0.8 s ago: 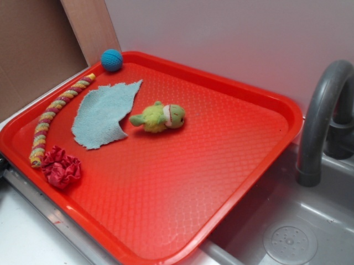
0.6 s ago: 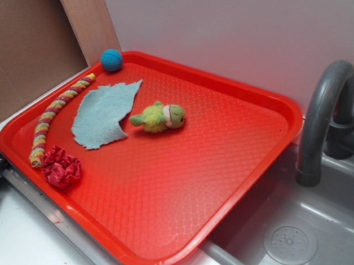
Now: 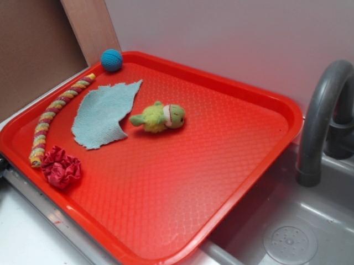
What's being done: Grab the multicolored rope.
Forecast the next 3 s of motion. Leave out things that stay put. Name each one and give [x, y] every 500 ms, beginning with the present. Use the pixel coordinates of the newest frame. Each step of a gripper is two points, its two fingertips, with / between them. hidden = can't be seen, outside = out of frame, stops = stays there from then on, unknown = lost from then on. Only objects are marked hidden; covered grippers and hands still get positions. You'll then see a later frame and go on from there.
multicolored twisted rope: [53, 113] [53, 113] [53, 113] [53, 113] [53, 113] [59, 77] [65, 40]
black robot gripper: outside [31, 46]/[71, 23] [27, 96]/[69, 79] [27, 128]/[68, 113] [29, 134]/[65, 123] [34, 81]/[64, 72] [39, 29]/[64, 21]

